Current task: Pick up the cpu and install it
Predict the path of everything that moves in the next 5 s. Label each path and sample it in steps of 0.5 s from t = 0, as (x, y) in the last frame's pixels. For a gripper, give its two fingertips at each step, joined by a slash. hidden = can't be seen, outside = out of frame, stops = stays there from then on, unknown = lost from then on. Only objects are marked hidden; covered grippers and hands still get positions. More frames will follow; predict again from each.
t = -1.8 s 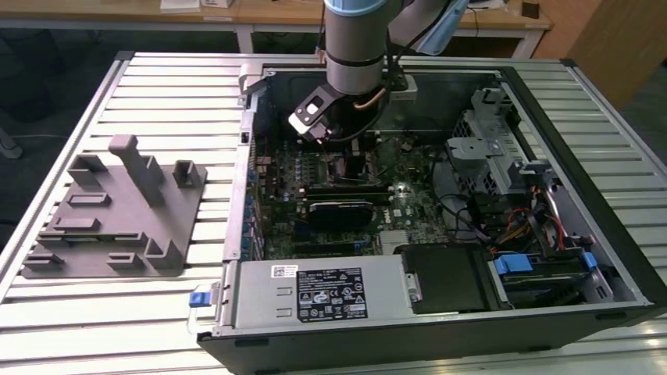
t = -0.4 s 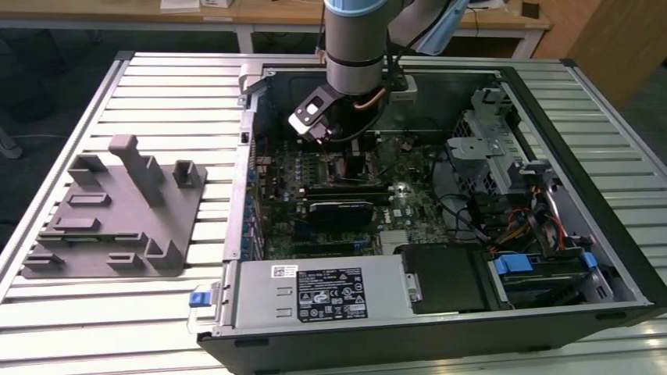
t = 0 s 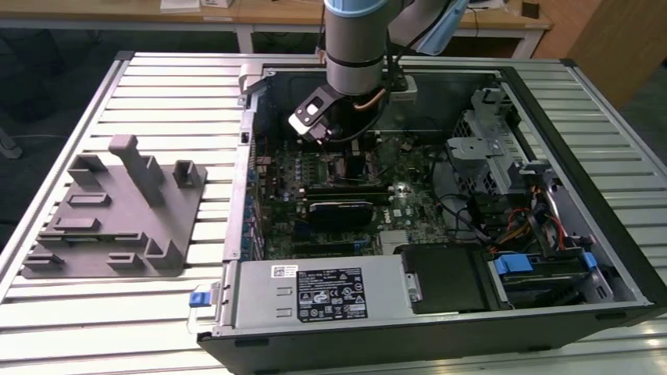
gripper: (351, 180)/(348, 159) (351, 180)/(348, 158) (351, 175)/(349, 154) (352, 174)/(349, 152) (352, 173)/(349, 152) (351, 170)/(350, 157) (351, 166)/(350, 162) (350, 164)/(350, 164) (350, 164)/(350, 163) (351, 160)/(351, 159) (352, 154)/(352, 154)

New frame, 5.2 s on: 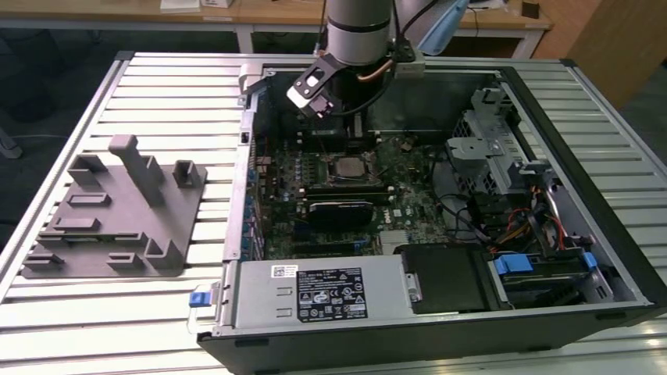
gripper: (352, 153)/(352, 153) (352, 152)/(352, 151) (352, 151)/(352, 151) (352, 151)/(352, 151) (352, 148)/(352, 148) (353, 144)/(353, 144) (353, 140)/(353, 140) (354, 139)/(354, 139) (354, 139)/(354, 139) (358, 139)/(358, 139) (361, 139)/(361, 139)

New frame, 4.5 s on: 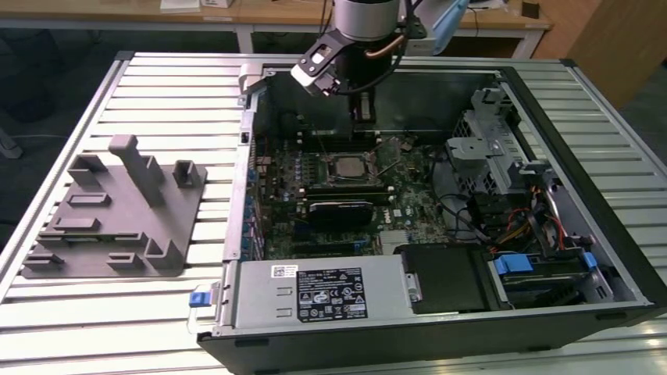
gripper: (358, 139)/(358, 139) (361, 139)/(361, 139) (365, 139)/(365, 139) (367, 139)/(367, 139) (371, 139)/(371, 139) (375, 139)/(374, 139) (377, 139)/(377, 139) (381, 139)/(381, 139) (386, 139)/(386, 139) (390, 139)/(390, 139) (396, 139)/(396, 139)

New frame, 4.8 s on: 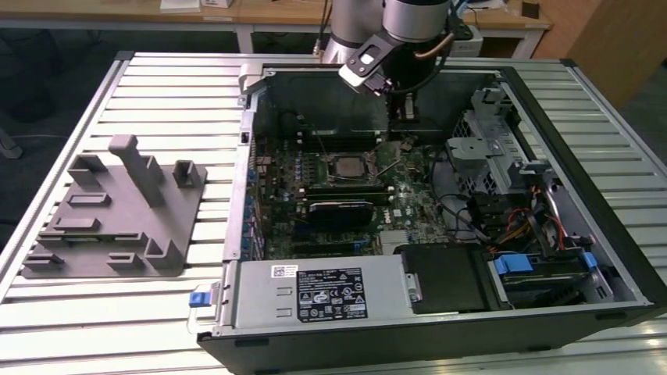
gripper: (394, 139)/(394, 139) (399, 139)/(399, 139) (403, 141)/(403, 140) (407, 142)/(407, 142) (410, 144)/(410, 143) (412, 146)/(412, 146) (411, 149)/(411, 149) (411, 150)/(411, 149) (408, 150)/(408, 149) (403, 149)/(403, 149) (395, 149)/(395, 149)

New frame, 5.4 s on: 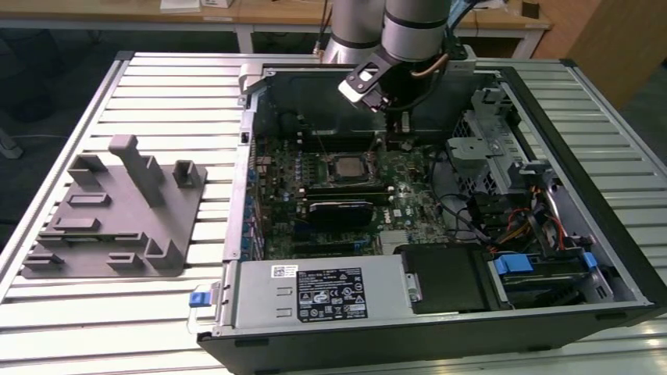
metal CPU socket retention bracket: (376, 153) (372, 152) (350, 167) stops
gripper: (389, 149)/(389, 148) (382, 148)/(382, 147) (380, 148)/(379, 147) (379, 148)/(379, 147) (377, 148)/(377, 148) (377, 148)/(377, 148) (371, 148)/(371, 148) (365, 149)/(365, 149) (362, 151)/(362, 151) (360, 153)/(360, 152) (356, 153)/(356, 153)

